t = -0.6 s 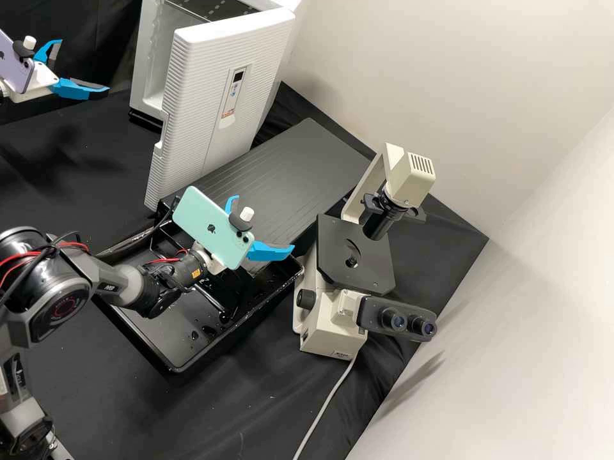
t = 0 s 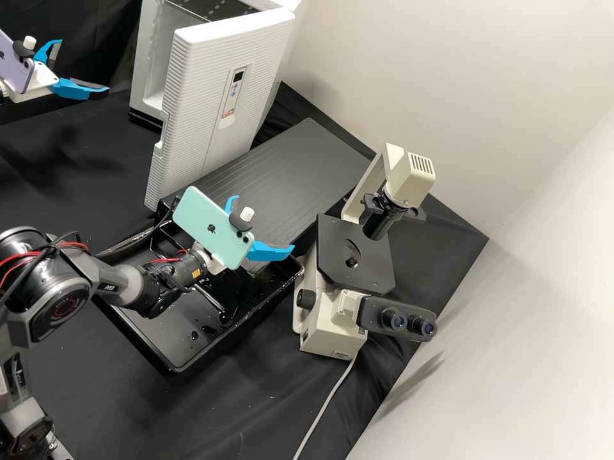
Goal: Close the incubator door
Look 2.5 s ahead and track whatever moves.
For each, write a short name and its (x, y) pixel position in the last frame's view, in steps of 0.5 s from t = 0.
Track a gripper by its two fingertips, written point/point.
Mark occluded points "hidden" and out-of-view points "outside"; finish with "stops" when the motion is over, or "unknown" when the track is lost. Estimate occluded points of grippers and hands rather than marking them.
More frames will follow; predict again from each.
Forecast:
white ribbed incubator door: (217, 103) (217, 103) (217, 103) (215, 102) (203, 92) (195, 82)
right gripper: (238, 196)/(295, 246) (265, 152)/(324, 201) (275, 86)/(342, 124) (257, 45)/(332, 67) (239, 36)/(311, 48) (220, 29)/(289, 31)

